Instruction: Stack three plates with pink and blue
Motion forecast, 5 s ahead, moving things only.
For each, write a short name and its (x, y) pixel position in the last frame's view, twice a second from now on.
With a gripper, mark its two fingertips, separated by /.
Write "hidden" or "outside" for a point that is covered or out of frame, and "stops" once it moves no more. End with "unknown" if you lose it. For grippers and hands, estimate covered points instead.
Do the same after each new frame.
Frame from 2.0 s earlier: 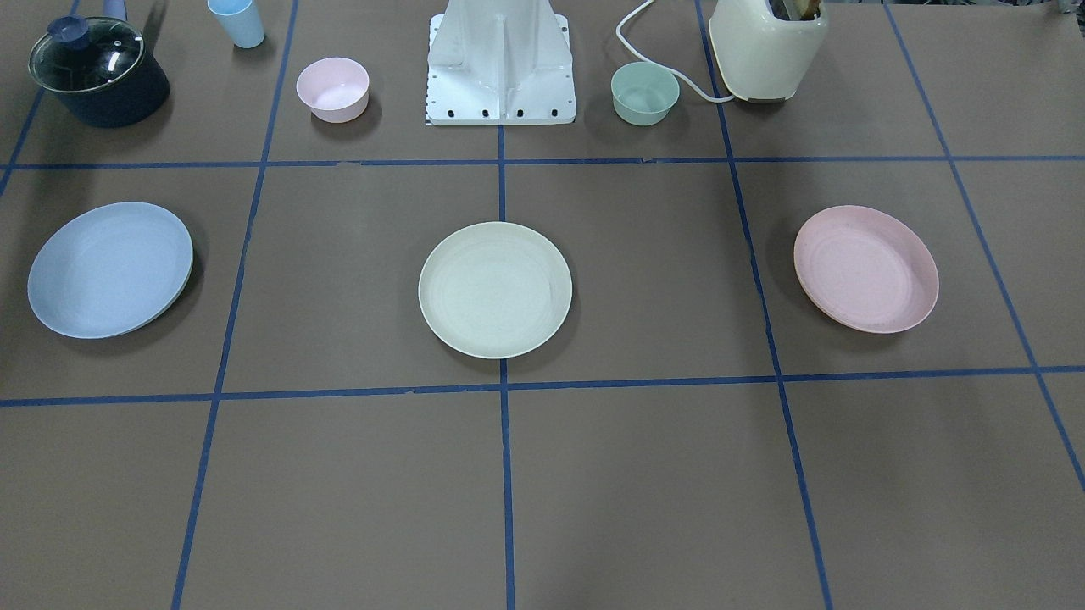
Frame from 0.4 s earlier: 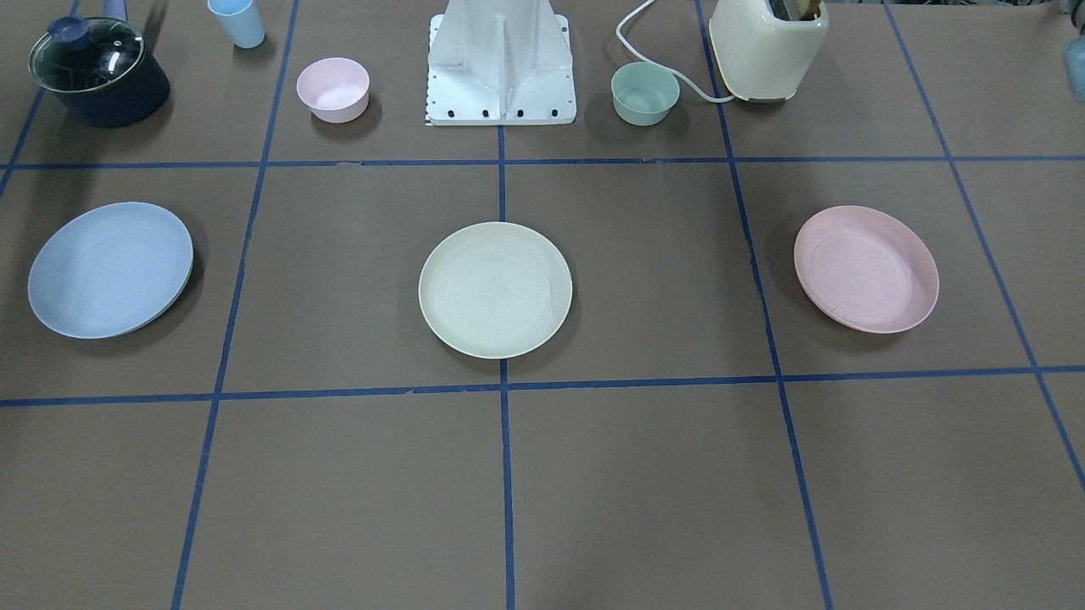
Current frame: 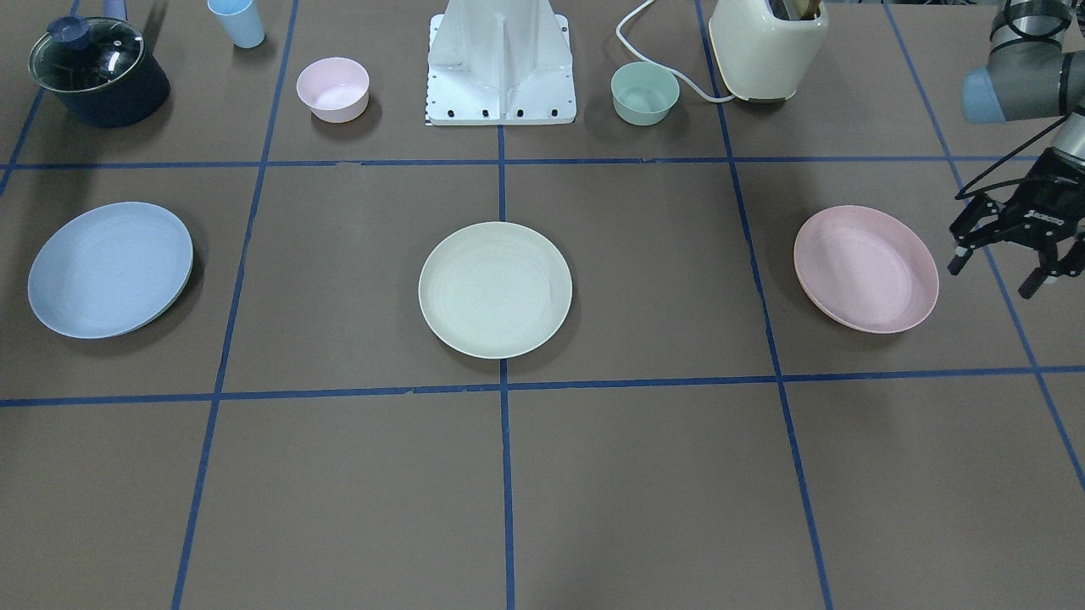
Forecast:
pink plate: (866, 268) (865, 268) (859, 267) (815, 259) (732, 246) (648, 232) (585, 244) (522, 256) (488, 265) stops
robot's left gripper: (1021, 296)/(955, 274) (977, 283)/(922, 270) (950, 285)/(909, 276) (906, 276)/(903, 274) (875, 258)/(873, 257) (738, 249)/(735, 248) (600, 260)/(597, 259) (572, 264)/(570, 263) (564, 266)/(560, 266) (600, 249)/(546, 236) (657, 226)/(594, 206)

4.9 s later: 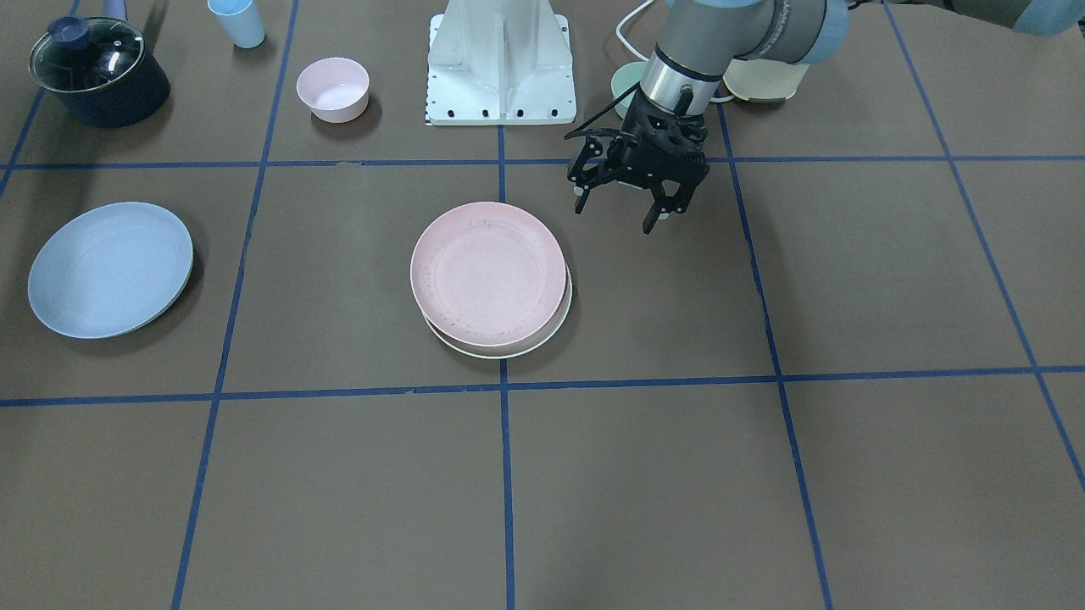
light blue plate: (110, 269) (110, 269) (110, 269) (110, 269) (110, 269) (110, 269) (112, 264) (126, 264) (178, 279) (285, 285) (421, 285)
robot's left gripper: (650, 227)/(588, 208) (713, 243)/(648, 217) (884, 280)/(809, 247) (949, 283)/(871, 247) stops
robot's right gripper: outside outside outside (16, 237)/outside (41, 252)/(8, 252) (51, 256)/(25, 256) (57, 263)/(33, 264) (51, 265)/(47, 266) (75, 278)/(72, 278) (171, 283)/(168, 284) (332, 277)/(329, 277)

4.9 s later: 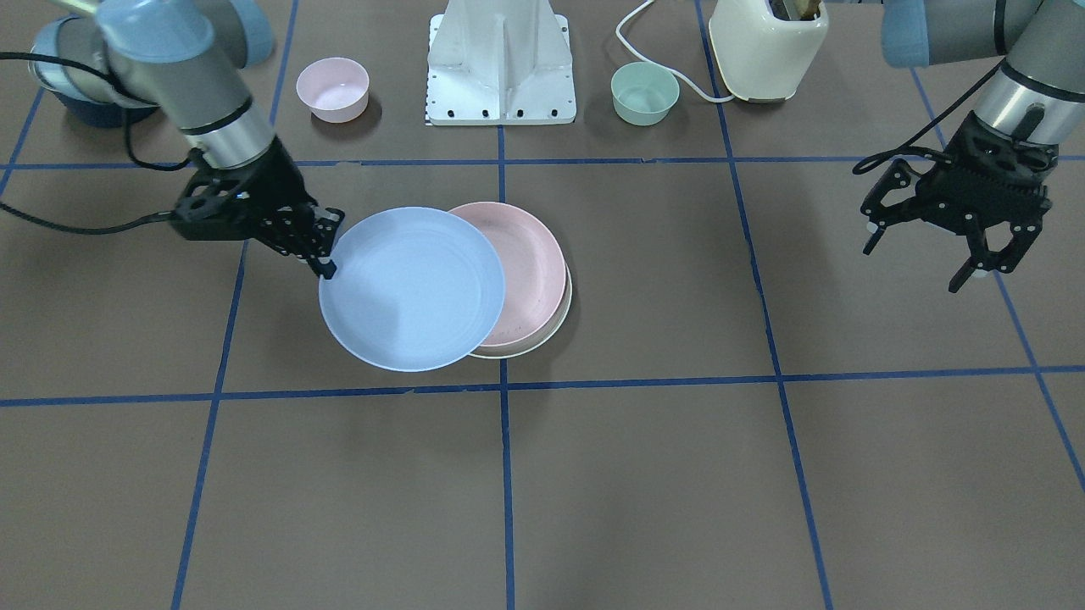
light blue plate: (412, 288) (451, 273) (488, 260) (490, 269) (492, 278) stops
robot's left gripper: (949, 287)/(871, 252) (949, 287)/(872, 253) (950, 288)/(872, 253) (949, 289)/(871, 254) (953, 290)/(875, 256) (1004, 289)/(923, 261) outside/(1056, 274) outside outside outside outside
robot's right gripper: (302, 281)/(300, 281) (378, 263)/(375, 262) (409, 252)/(406, 252) (422, 262)/(391, 259) (410, 271)/(350, 266) (268, 301)/(193, 298) (18, 294)/outside outside outside stops

